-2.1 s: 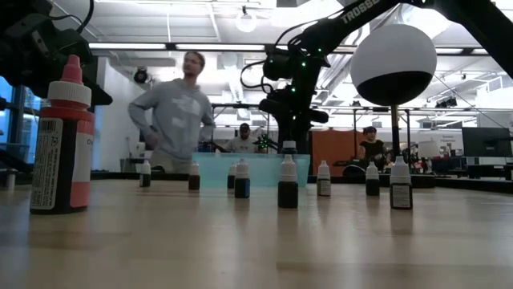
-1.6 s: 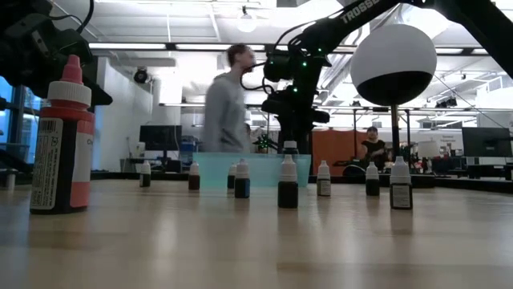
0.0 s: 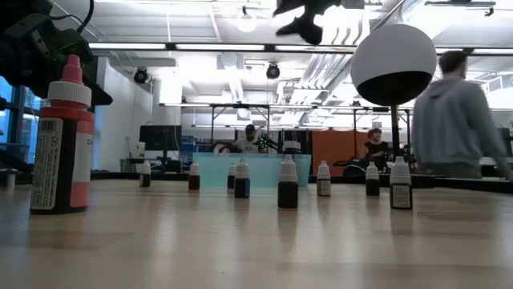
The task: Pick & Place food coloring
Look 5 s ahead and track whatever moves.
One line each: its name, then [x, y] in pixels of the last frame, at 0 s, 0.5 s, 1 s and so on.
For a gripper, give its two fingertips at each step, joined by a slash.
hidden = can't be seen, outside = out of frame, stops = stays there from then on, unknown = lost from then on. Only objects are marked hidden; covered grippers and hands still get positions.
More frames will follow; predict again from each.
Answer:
robot's right gripper: [272, 15]/[275, 32] [370, 5]/[364, 26] outside outside outside outside outside outside outside outside outside

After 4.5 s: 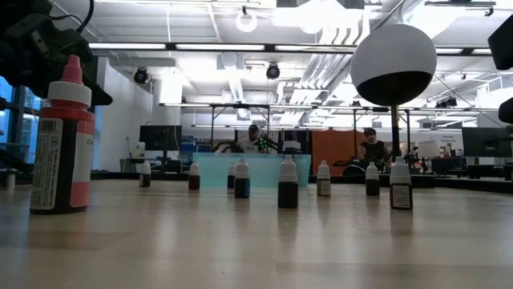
robot's right gripper: outside outside outside outside outside outside outside [306, 9]/[307, 14] [224, 19]/[226, 22] [178, 72]/[182, 73] [206, 109]/[209, 111]

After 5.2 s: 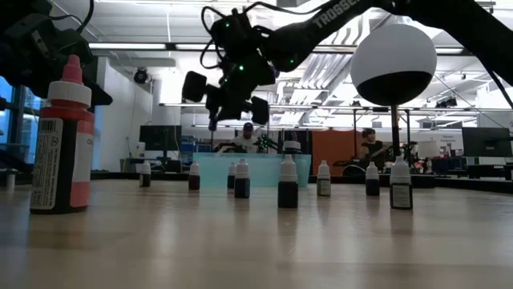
small dark food coloring bottle: [213, 122] [211, 146] [207, 161] [205, 166] hidden hidden hidden hidden hidden hidden hidden
robot's right gripper: [210, 117]/[214, 118] [206, 141]/[210, 142] [205, 156]/[208, 158] [200, 155]/[207, 158] [191, 148]/[195, 150] [192, 135]/[197, 137] [190, 55]/[193, 56] outside [352, 3]/[350, 7] [362, 48]/[364, 51] [371, 114]/[387, 116]

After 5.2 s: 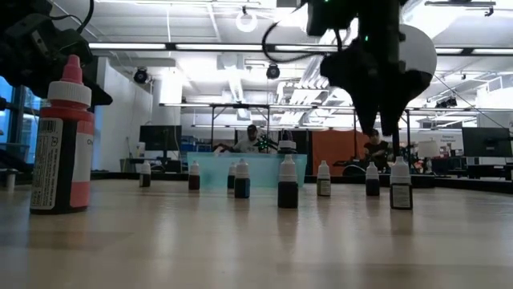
small dark bottle with white cap: [372, 179] [372, 179] [372, 179] [372, 179] [372, 179] [371, 179] [363, 172] [320, 127] [272, 41] [254, 50] [237, 105]
robot's right gripper: [370, 136]/[387, 138] [360, 158]/[377, 162] [361, 171]/[378, 175] [367, 172]/[378, 174] [367, 172]/[377, 174] [369, 172]/[376, 174] [370, 172]/[374, 173] [317, 120]/[320, 122] [273, 30]/[275, 33] [243, 30]/[245, 32] [237, 105]/[239, 106]

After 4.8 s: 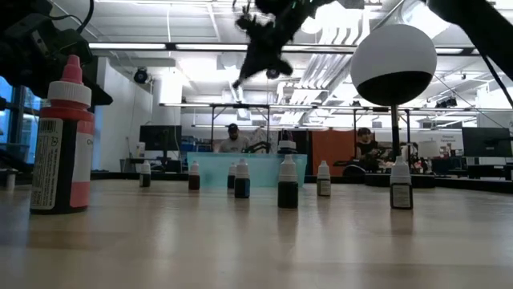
small dark bottle with white cap: [239, 82] [234, 140] [230, 144] [237, 154] [244, 165] [247, 172] [247, 173] hidden hidden hidden hidden
robot's right gripper: [239, 77]/[241, 79] [235, 134]/[237, 135] [233, 137]/[234, 137] [241, 155]/[242, 155] [246, 164]/[247, 164] [251, 168]/[252, 168] [249, 167]/[251, 167] [250, 164]/[252, 164] [247, 124]/[250, 125] [258, 63]/[259, 73] [316, 76]/[310, 92]

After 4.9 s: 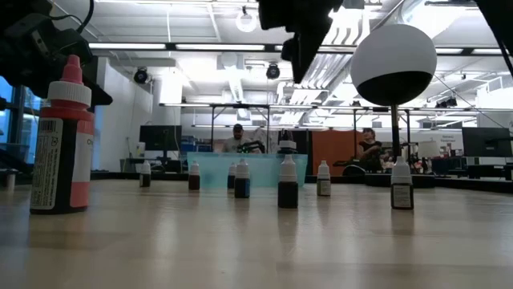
small bottle with white label: [324, 179] [324, 179] [324, 179] [324, 179] [324, 179] [324, 179] [324, 179] [324, 179] [324, 179] [324, 179] [316, 169]
robot's right gripper: [308, 70]/[301, 83] [323, 131]/[319, 143] [328, 164]/[325, 170] [323, 164]/[320, 170] [321, 165]/[319, 170] [322, 167]/[318, 170] [322, 171]/[319, 172] [331, 190]/[328, 191] [328, 190]/[325, 190] stops

